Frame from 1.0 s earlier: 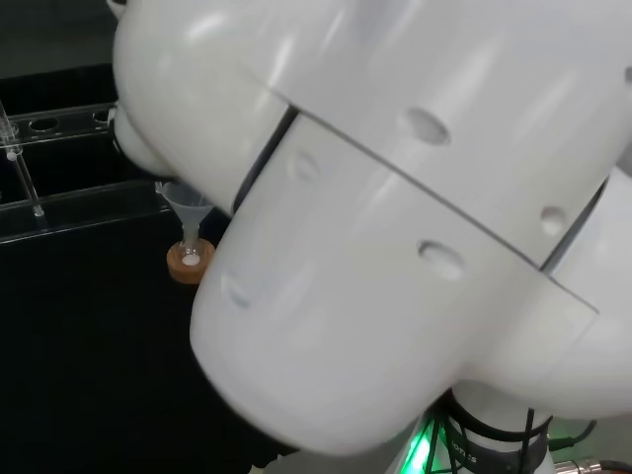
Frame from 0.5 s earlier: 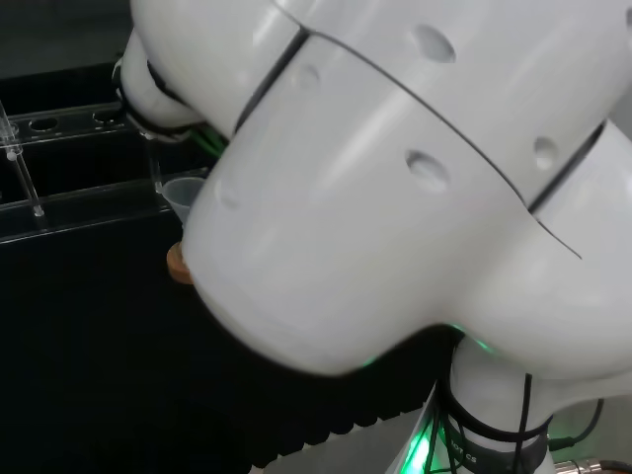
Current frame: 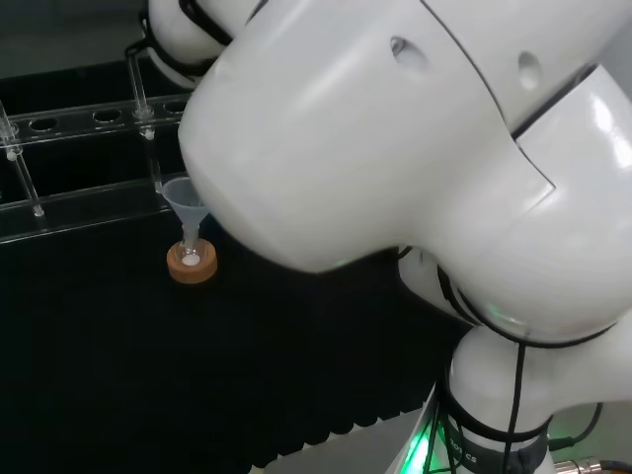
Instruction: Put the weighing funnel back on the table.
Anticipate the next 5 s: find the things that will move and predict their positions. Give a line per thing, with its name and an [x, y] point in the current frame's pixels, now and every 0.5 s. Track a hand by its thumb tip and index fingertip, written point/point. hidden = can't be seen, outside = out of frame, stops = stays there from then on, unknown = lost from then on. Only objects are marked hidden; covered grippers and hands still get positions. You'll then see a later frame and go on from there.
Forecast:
clear glass weighing funnel: hidden hidden [312, 89] [332, 103] [343, 119] [354, 135] [352, 144] [350, 153] [348, 161] [346, 168] [344, 179]
five-fingered robot hand: [235, 135]/[243, 116] [273, 107]/[278, 87] [311, 102]/[315, 82] [330, 115]/[335, 96] [341, 130]/[346, 112] [352, 146]/[357, 127] [347, 154]/[354, 136] [342, 162]/[351, 144] [338, 169]/[348, 152] [334, 176]/[345, 159] [330, 186]/[343, 170]

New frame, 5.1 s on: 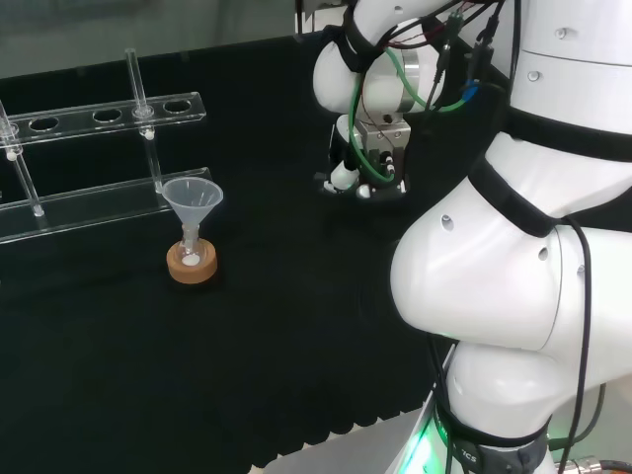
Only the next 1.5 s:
five-fingered robot hand: [330, 188]/[343, 173] [325, 199]/[338, 184] [326, 188]/[338, 176] [325, 175]/[337, 158]

